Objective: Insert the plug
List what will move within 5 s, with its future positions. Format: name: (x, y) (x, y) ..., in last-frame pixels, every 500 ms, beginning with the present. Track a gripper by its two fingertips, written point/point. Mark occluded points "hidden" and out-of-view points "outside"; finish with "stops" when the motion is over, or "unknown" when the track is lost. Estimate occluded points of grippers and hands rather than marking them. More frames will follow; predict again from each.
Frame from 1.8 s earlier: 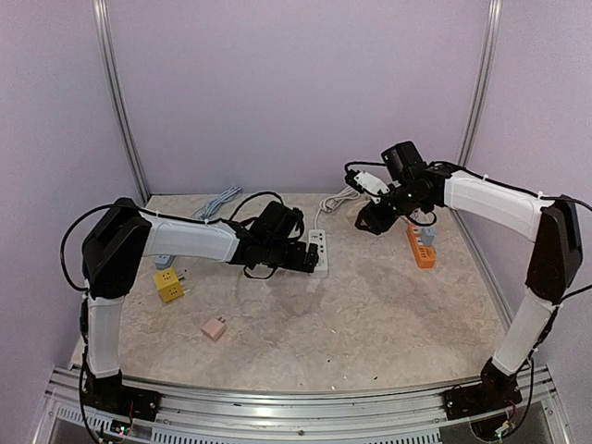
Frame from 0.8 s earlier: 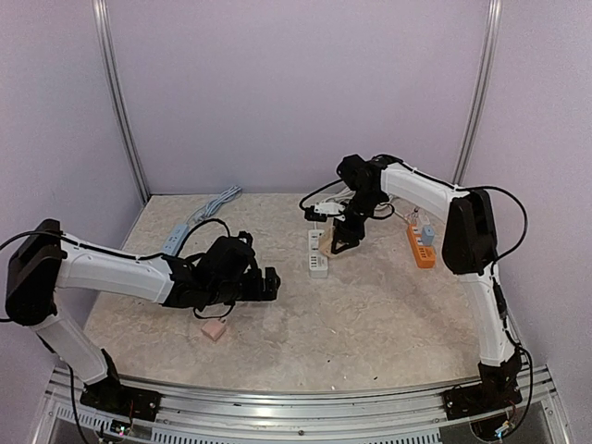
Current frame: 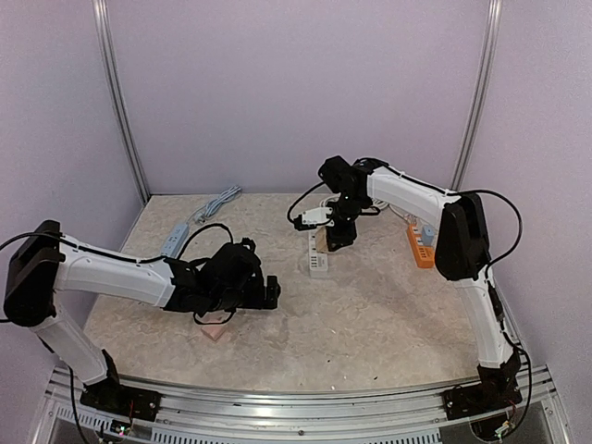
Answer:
beige cube adapter: (326, 241) (326, 243) (326, 245) (326, 250) (325, 258) (323, 259) hidden hidden hidden hidden hidden
white power strip: (318, 253) (318, 255) (318, 256) (318, 261) (318, 269) stops
robot's left gripper: (242, 289)/(279, 290) (239, 285)/(276, 285) (238, 287)/(276, 286) (233, 291)/(270, 290) (226, 287)/(264, 286) (221, 289)/(259, 287) stops
robot's right gripper: (332, 250)/(330, 232) (331, 251)/(329, 233) (331, 253)/(329, 236) (332, 261)/(332, 245) (331, 269)/(332, 252) (327, 270)/(328, 252) (327, 270)/(326, 250) (323, 270)/(324, 251) (316, 277)/(317, 253) (312, 280)/(314, 248) (312, 277)/(315, 244)

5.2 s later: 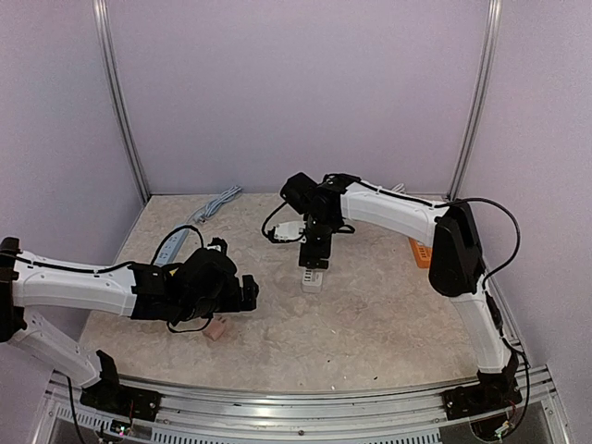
robot's right gripper: (310, 268)/(314, 235) (314, 273)/(317, 243) (316, 260)/(320, 238) (317, 258)/(320, 240) (313, 260)/(316, 243) (314, 262)/(317, 244) (314, 261)/(317, 244) (318, 262)/(322, 242) (322, 261)/(326, 240) (319, 258)/(323, 236) (317, 252)/(325, 220)

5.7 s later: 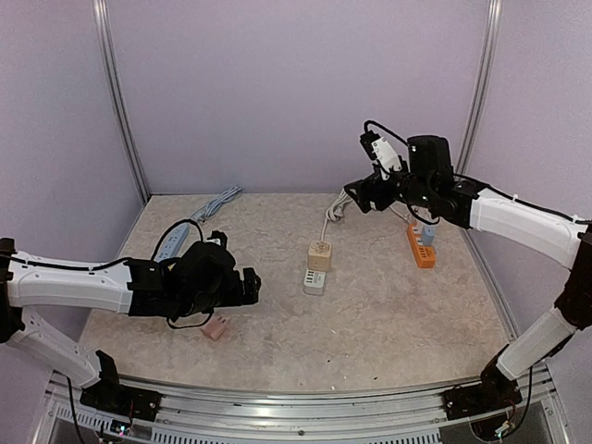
robot's left gripper: (222, 285)/(260, 282) (227, 278)/(265, 276) (267, 235)/(293, 228) (295, 245)/(312, 239) (299, 250)/(313, 245) (301, 251)/(311, 247) (304, 253)/(312, 249) (307, 251)/(312, 249) stops
robot's right gripper: (344, 189)/(372, 170) (330, 203)/(337, 201) (330, 225)/(342, 223) (329, 245)/(340, 246) (326, 244)/(336, 245) (324, 241)/(334, 242) stops

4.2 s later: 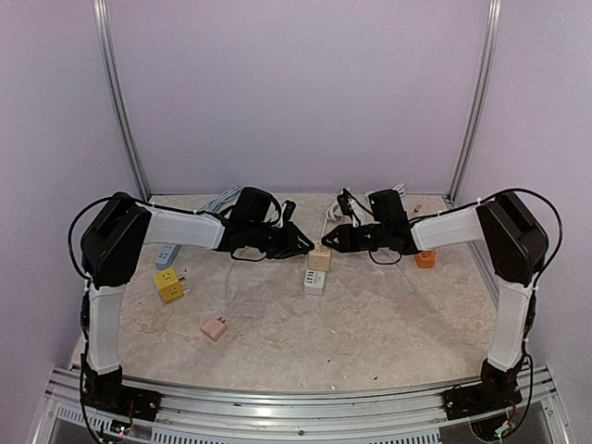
white power strip: (316, 269) (316, 269) (316, 269) (316, 269) (316, 269) (316, 269) (316, 269) (316, 269) hidden hidden (325, 257)
robot's left gripper: (309, 250)/(313, 248) (309, 251)/(313, 249) (310, 250)/(313, 249) (309, 253)/(314, 250) (306, 256)/(315, 251) (303, 259)/(316, 253) (297, 261)/(314, 253) (253, 273)/(278, 263) (211, 265)/(238, 254) (201, 268)/(227, 258) (201, 269)/(228, 258)
robot's right gripper: (323, 244)/(329, 244) (322, 243)/(328, 243) (321, 244)/(329, 243) (319, 246)/(329, 244) (317, 248)/(334, 246) (316, 248)/(336, 244) (320, 245)/(343, 240) (313, 284)/(343, 273) (296, 281)/(327, 276) (307, 283)/(331, 282) (316, 276)/(336, 274)

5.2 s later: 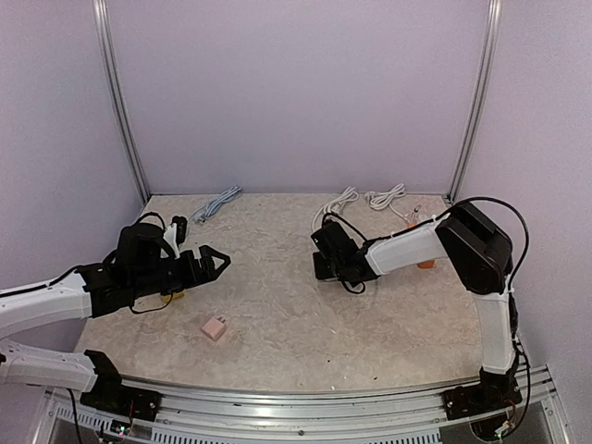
white power strip: (325, 257) (315, 245) hidden hidden (311, 241) stops
blue power strip: hidden hidden (172, 246) (172, 246) (172, 246) (172, 246) (172, 246) (179, 246) (196, 251) (207, 264) (218, 277)
robot's left gripper: (202, 270)/(228, 259) (203, 273)/(230, 262) (199, 274)/(227, 263) (166, 259)/(194, 240) (156, 257)/(184, 238) (151, 254)/(181, 243) (157, 257)/(184, 251) (164, 257)/(180, 255) (205, 267)/(221, 266) (215, 290)/(231, 289) (189, 276)/(226, 275)
robot's right gripper: (319, 262)/(338, 260) (308, 249)/(326, 247) (302, 252)/(329, 250) (304, 248)/(339, 244) (293, 266)/(327, 254) (296, 272)/(329, 259) (298, 268)/(330, 255) (299, 262)/(333, 249) (299, 254)/(332, 242) (299, 256)/(332, 243) (298, 259)/(332, 245)

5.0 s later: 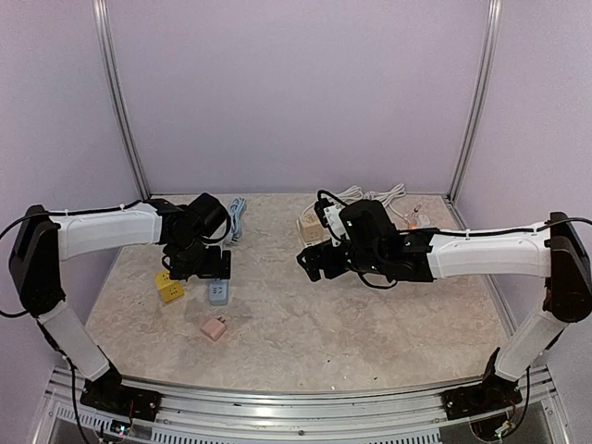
yellow cube adapter: (168, 285) (168, 285) (168, 285) (168, 285) (170, 283) (180, 262) (227, 244) (274, 226) (282, 218) (291, 219) (295, 220)
robot's left gripper: (189, 276)/(226, 275) (153, 246)/(190, 255) (154, 256)/(180, 276) (162, 268)/(182, 288) (171, 275)/(183, 287) (179, 251)/(192, 262) (224, 201)/(241, 210) (271, 204)/(280, 219) (273, 187)/(277, 210) (287, 196)/(290, 219) (291, 196)/(294, 219)
robot's right gripper: (298, 259)/(332, 245) (295, 255)/(328, 240) (298, 247)/(331, 232) (303, 251)/(336, 236) (305, 252)/(338, 237) (307, 250)/(339, 235) (302, 250)/(323, 223) (310, 239)/(315, 204) (309, 242)/(303, 209) (311, 244)/(302, 209) (314, 247)/(306, 203)

